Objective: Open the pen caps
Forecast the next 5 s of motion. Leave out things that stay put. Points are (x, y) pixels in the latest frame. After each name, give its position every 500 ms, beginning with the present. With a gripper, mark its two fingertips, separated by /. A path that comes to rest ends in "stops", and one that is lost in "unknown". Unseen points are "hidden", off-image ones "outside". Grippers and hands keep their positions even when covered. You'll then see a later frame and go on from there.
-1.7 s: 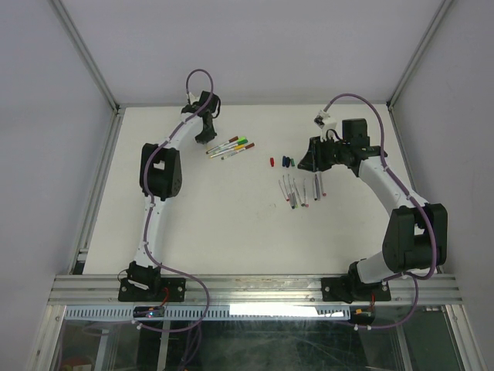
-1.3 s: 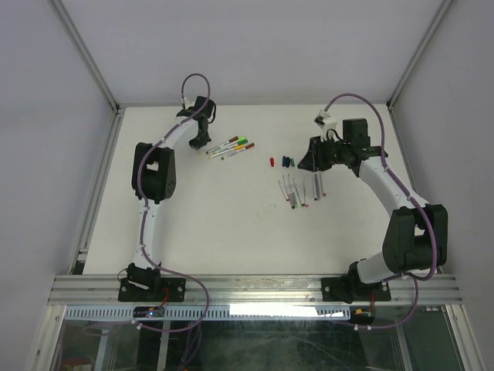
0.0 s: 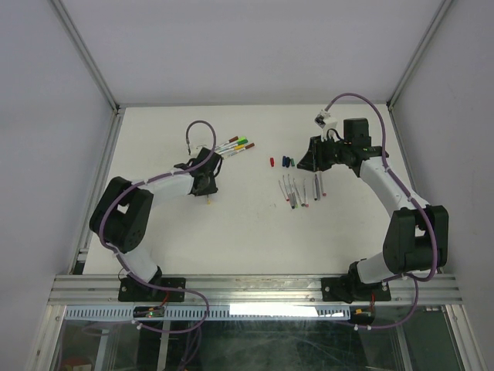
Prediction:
white pen with yellow end: (206, 187) (208, 190) (225, 205) (243, 206) (253, 205) (259, 204) (260, 203) (261, 203) (264, 201) (272, 195) (276, 192)
yellow pen cap: hidden hidden (228, 191) (242, 188) (252, 187) (257, 185) (257, 185) (251, 190) (248, 191) (254, 186) (257, 184)
robot's left gripper: (205, 193)/(211, 192) (209, 193)/(210, 193) (225, 210)/(226, 209) (242, 209)/(243, 209) (257, 208)/(258, 208) (263, 208)/(263, 207) (261, 204)/(262, 204) (260, 205)/(261, 205) (248, 214)/(256, 212) (234, 196)/(242, 198) (221, 186)/(228, 191)
robot's right gripper: (298, 165)/(302, 164) (294, 169)/(298, 166) (280, 191)/(284, 180) (266, 194)/(272, 188) (256, 199)/(263, 199) (256, 199)/(259, 199) (254, 199)/(257, 199) (254, 201)/(254, 201) (256, 197)/(256, 197) (263, 193)/(263, 193) (266, 192)/(266, 192)

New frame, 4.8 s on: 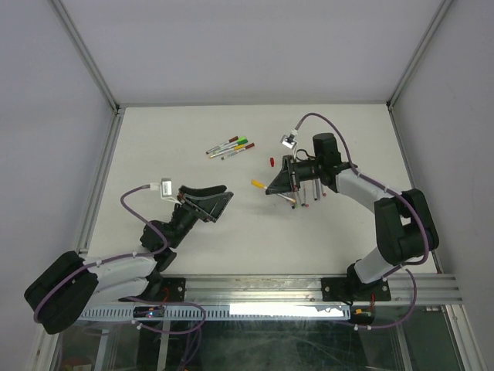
yellow pen cap: (257, 183) (257, 184) (258, 184) (258, 184) (258, 184) (258, 184) (259, 184) (258, 183) (240, 168) (200, 150) (207, 179)
robot's left gripper: (224, 186)/(231, 191) (228, 188)/(235, 189) (233, 188)/(240, 185) (237, 187)/(244, 181) (242, 186)/(248, 174) (253, 185)/(260, 173) (263, 183)/(264, 181) (263, 181)/(264, 180) (250, 166)/(251, 165) (204, 143)/(205, 141) (209, 176)/(210, 174)

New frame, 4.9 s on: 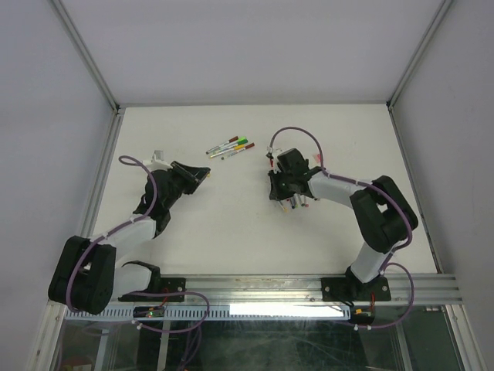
yellow pen cap: (205, 175) (212, 189) (228, 201) (241, 189) (249, 180) (256, 172) (263, 163) stops
robot's left gripper: (207, 170)/(208, 169) (215, 186)/(216, 184) (230, 198)/(232, 196) (245, 185)/(247, 184) (258, 169)/(260, 169) (261, 165)/(267, 164) (256, 160)/(265, 159) (214, 135)/(235, 141) (212, 131)/(222, 135) (217, 136)/(223, 139) (221, 141)/(226, 143)
robot's right gripper: (272, 197)/(273, 196) (273, 190)/(276, 189) (270, 192)/(275, 190) (273, 178)/(280, 176) (287, 172)/(292, 170) (287, 172)/(291, 170) (287, 172)/(291, 170) (285, 178)/(289, 175) stops

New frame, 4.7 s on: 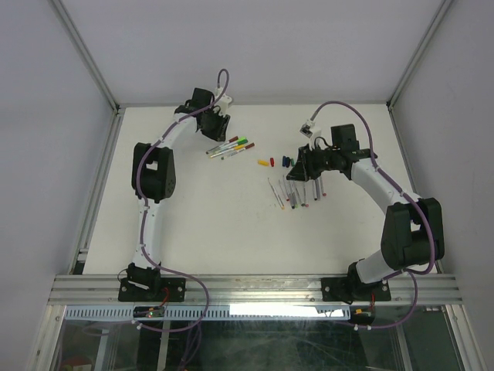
white pen with brown end: (221, 145) (220, 145) (218, 146) (209, 167) (204, 188) (220, 191) (236, 194) (258, 186) (263, 183) (265, 183) (268, 184)
brown pen cap: (233, 139) (232, 138) (228, 136) hidden hidden hidden (236, 175) (253, 167) (256, 165) (257, 164) hidden
pen with orange-yellow cap: (227, 151) (235, 162) stops
pen with dark red cap: (238, 151) (245, 158) stops
robot's left gripper: (220, 137)/(225, 140) (222, 142)/(226, 144) (222, 142)/(223, 143) (204, 173)/(205, 173) (201, 185)/(205, 185) (203, 189)/(204, 189) (237, 187)/(237, 187) (257, 177)/(258, 177) (262, 176)/(262, 176) (247, 169)/(259, 170) (250, 159)/(265, 156)
robot's right gripper: (287, 177)/(291, 175) (288, 177)/(291, 174) (288, 177)/(291, 174) (287, 177)/(291, 175) (287, 177)/(291, 175) (281, 186)/(289, 171) (264, 202)/(267, 189) (257, 201)/(264, 192) (259, 195)/(260, 194) (263, 193)/(263, 193) (265, 194)/(265, 194)

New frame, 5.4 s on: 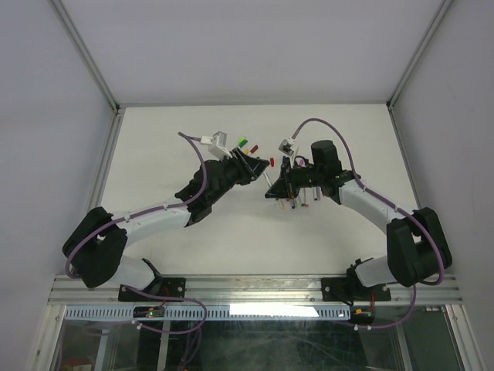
white pen with brown end: (271, 185) (271, 185) (271, 185) (270, 187) (269, 189) (268, 191) (267, 193) (267, 195) stops
brown pen cap: hidden (260, 161) (253, 154) (238, 160) (223, 167) (211, 173) (212, 177) (212, 179) stops
robot's left gripper: (263, 163)/(267, 161) (270, 167)/(271, 167) (233, 123)/(234, 122) (205, 117)/(206, 116) (211, 156)/(212, 156) (215, 173)/(216, 172) (216, 177)/(216, 177) stops

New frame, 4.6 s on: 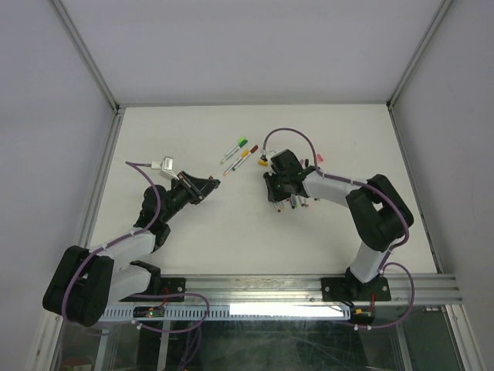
brown pen cap: (214, 181) (215, 181) (223, 188) (247, 185) (259, 176) (260, 169) stops
robot's left gripper: (218, 181)/(218, 180) (218, 180)/(219, 180) (227, 188)/(228, 187) (252, 185)/(253, 184) (258, 178)/(260, 177) (256, 170)/(262, 169) (252, 170)/(261, 169) (233, 156)/(245, 158) (227, 142)/(233, 144) (231, 141)/(237, 143) (232, 143)/(237, 144)
robot's right gripper: (270, 199)/(272, 198) (268, 198)/(272, 197) (265, 197)/(270, 194) (274, 187)/(279, 183) (281, 184)/(285, 180) stops

